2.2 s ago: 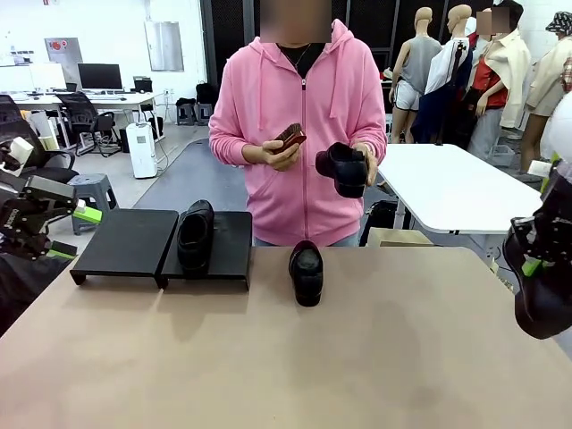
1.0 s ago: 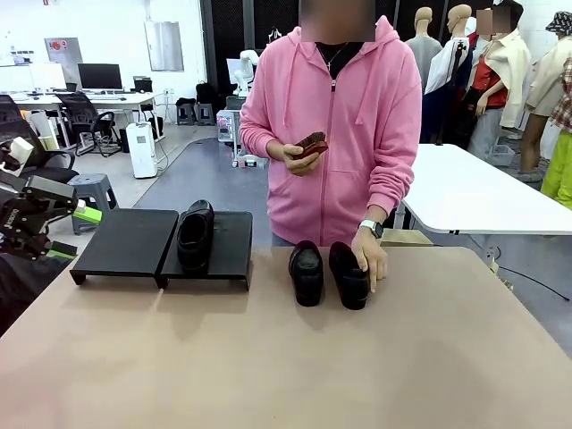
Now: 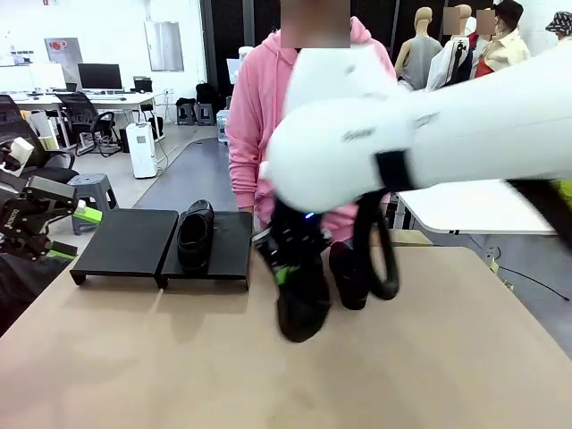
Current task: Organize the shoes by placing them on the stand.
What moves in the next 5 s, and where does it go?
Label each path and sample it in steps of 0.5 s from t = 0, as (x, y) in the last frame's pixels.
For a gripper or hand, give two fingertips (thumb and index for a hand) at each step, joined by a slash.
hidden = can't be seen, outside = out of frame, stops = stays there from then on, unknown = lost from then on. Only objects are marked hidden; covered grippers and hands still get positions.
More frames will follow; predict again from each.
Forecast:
black leather shoe with strap: (303, 294) (264, 344) (249, 352) (241, 354) stops
hand on the left: (253, 246)/(248, 254) outside outside outside (275, 247)/(271, 256) (291, 246)/(287, 255) (286, 246)/(282, 255) (282, 246)/(277, 255) (276, 244)/(272, 253) (268, 242)/(264, 251) (262, 243)/(257, 250)
hand on the right: outside (352, 246)/(357, 255) (354, 246)/(358, 255) (360, 248)/(365, 257) (375, 249)/(379, 258) (384, 248)/(388, 257) (378, 248)/(382, 257) (372, 248)/(376, 257) stops
robot's left gripper: (98, 219)/(76, 250) (98, 219)/(76, 250) (98, 219)/(76, 250) (98, 219)/(75, 250) (97, 219)/(75, 249) (97, 219)/(75, 249) (97, 219)/(75, 249) (97, 219)/(75, 249) (97, 219)/(75, 249) (180, 265)/(142, 285) (220, 323)/(172, 328)
robot's right gripper: (286, 277)/(284, 277) (248, 336)/(247, 336) (238, 339)/(235, 339) (254, 299)/(229, 294) (407, 241)/(366, 223) (516, 283)/(482, 259) (527, 295)/(493, 271) stops

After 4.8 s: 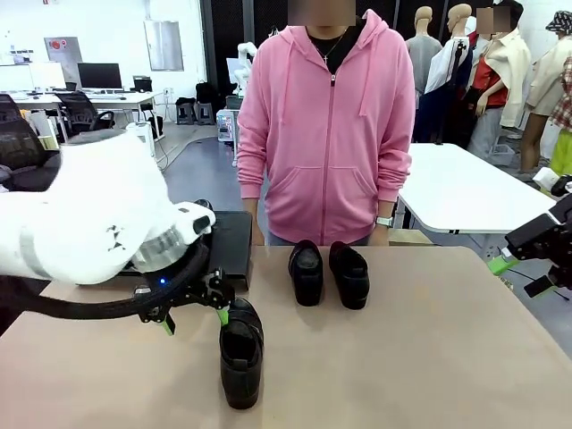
black leather shoe with strap: (241, 354) (241, 354) (241, 354) (241, 354) (241, 354) (237, 354) (227, 323) (222, 290) (223, 271) (233, 234) (240, 213)
robot's left gripper: (225, 316)/(177, 326) (222, 322)/(174, 328) (233, 338)/(187, 343) (236, 347)/(196, 352) (229, 349)/(210, 352) (223, 351)/(220, 352) (211, 330)/(208, 330) (210, 252)/(207, 253) (205, 273)/(203, 274) (212, 230)/(210, 230) (228, 213)/(226, 213)

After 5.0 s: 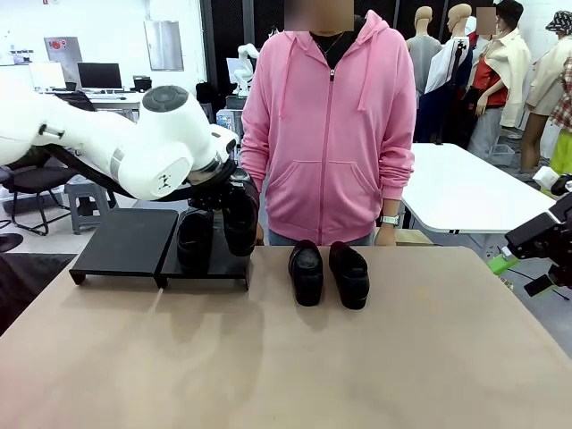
black leather shoe with strap: (240, 213) (238, 225) (236, 232) (232, 233) stops
robot's left gripper: (228, 213)/(226, 213) (227, 220)/(225, 220) (226, 230)/(224, 230) (221, 228)/(219, 228) (226, 222)/(211, 225) (226, 212)/(191, 219) (216, 260)/(176, 271) (94, 262)/(79, 277) (89, 245)/(85, 275) (91, 255)/(85, 281) (88, 256)/(83, 282)

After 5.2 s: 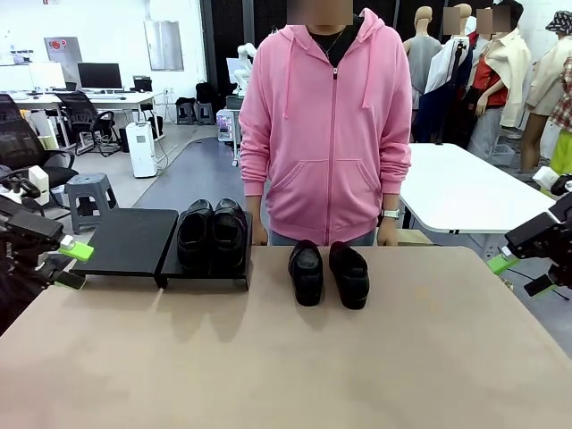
robot's right gripper: (526, 293)/(491, 269) (471, 260)/(434, 245) (357, 229)/(316, 229) (357, 230)/(316, 230) (329, 256)/(294, 254) (331, 263)/(296, 260) (330, 269)/(296, 264) (319, 270)/(301, 267) (314, 271)/(313, 271) (314, 270)/(313, 270) (323, 255)/(322, 255)

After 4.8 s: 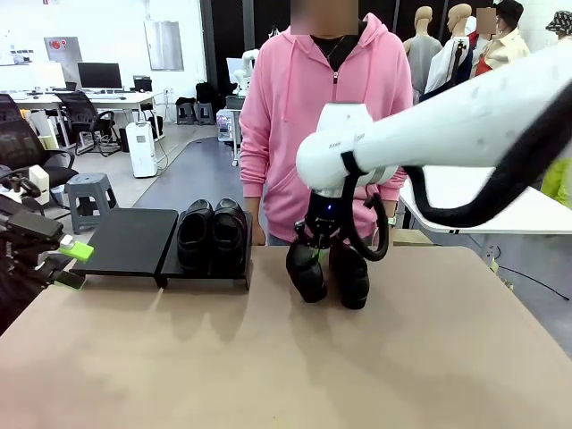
black leather shoe with strap: (306, 268) (318, 290) (322, 298) (248, 332) (187, 365) (196, 361) (205, 358) (211, 356) stops
robot's right gripper: (317, 260)/(316, 260) (335, 279)/(334, 279) (339, 294)/(338, 294) (275, 327)/(273, 326) (205, 362)/(203, 362) (212, 355)/(211, 354) (236, 363)/(227, 359) (274, 346)/(243, 331) (424, 327)/(388, 290) (549, 343)/(524, 298) (551, 348)/(526, 303)

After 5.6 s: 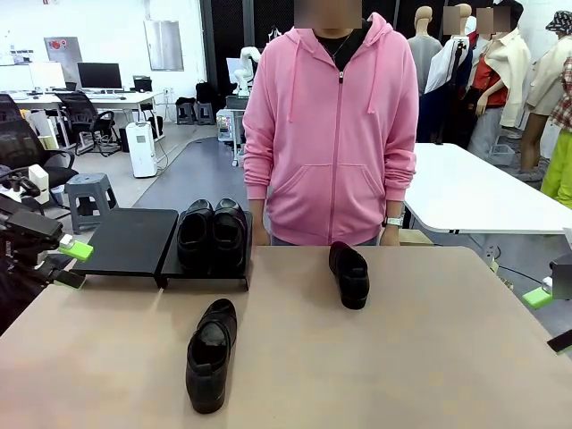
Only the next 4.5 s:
black leather shoe with strap: (211, 356) (211, 356) (211, 356) (211, 356) (211, 356) (211, 356) (214, 355) (192, 345) (134, 319) (76, 294)
hand on the right: (380, 244)/(385, 253) (386, 246)/(390, 255) (391, 247)/(395, 256) (393, 247)/(397, 256) (393, 247)/(397, 256) (390, 246)/(393, 255) (382, 246)/(387, 255) (377, 247)/(382, 256) stops
robot's left gripper: (88, 256)/(83, 282) (88, 256)/(83, 282) (166, 266)/(129, 293) (262, 297)/(212, 312) (262, 320)/(215, 331) (255, 353)/(214, 363) (246, 354)/(227, 358) (236, 357)/(234, 357) (237, 349)/(234, 350) (99, 295)/(96, 296)

